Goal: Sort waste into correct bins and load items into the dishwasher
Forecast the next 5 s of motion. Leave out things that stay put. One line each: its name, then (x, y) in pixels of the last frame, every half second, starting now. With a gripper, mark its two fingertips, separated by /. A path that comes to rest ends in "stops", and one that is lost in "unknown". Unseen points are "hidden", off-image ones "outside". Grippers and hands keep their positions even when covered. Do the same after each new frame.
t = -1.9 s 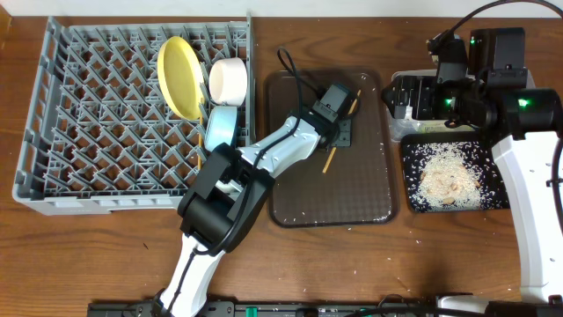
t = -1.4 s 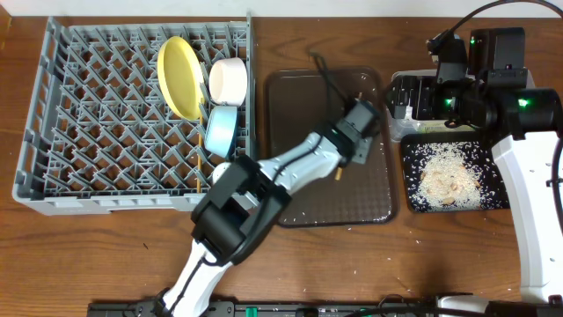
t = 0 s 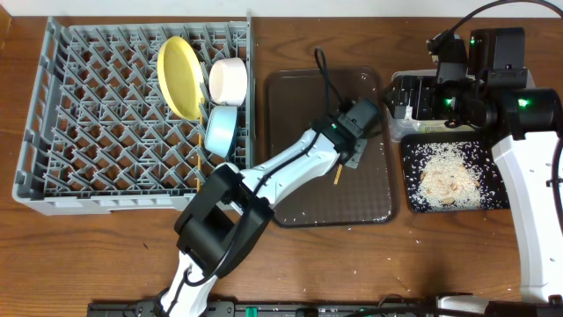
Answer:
wooden chopstick: (348, 141) (348, 141) (348, 141) (348, 141) (348, 141) (348, 141) (348, 141) (345, 142) (320, 131) (256, 113) (188, 113)
robot's left gripper: (333, 145)/(339, 147) (332, 138)/(365, 146) (333, 139)/(366, 147) (333, 141)/(359, 146) (331, 145)/(354, 148) (333, 147)/(347, 149) (340, 151)/(346, 152) (339, 152)/(340, 152) (310, 143)/(312, 143) (246, 110)/(248, 110) (181, 124)/(183, 124)

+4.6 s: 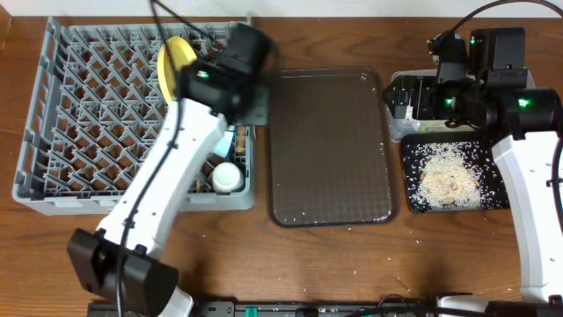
wooden chopstick: (241, 109) (190, 118) (197, 143) (198, 148) stops
robot's left gripper: (228, 113)/(230, 113) (180, 129)/(182, 129) (163, 144)/(199, 142) (136, 167)/(183, 155) (119, 189)/(173, 171) (121, 155)/(173, 138) (113, 166)/(159, 150) (123, 186)/(164, 171) (126, 189)/(167, 174) (132, 193)/(172, 178) (132, 193)/(172, 178)

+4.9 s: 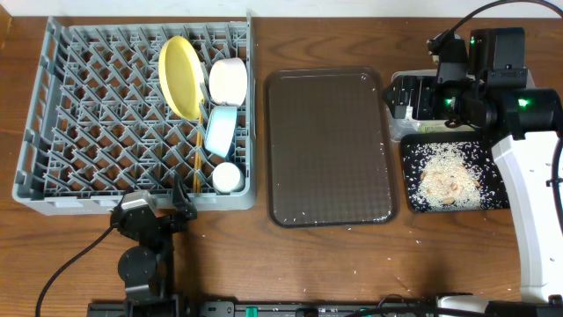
robot's right gripper: (384, 93)/(428, 94) (385, 93)/(428, 94) (393, 99)/(440, 90) (395, 149)/(444, 134) (389, 186)/(436, 172) (392, 188)/(439, 174) stops

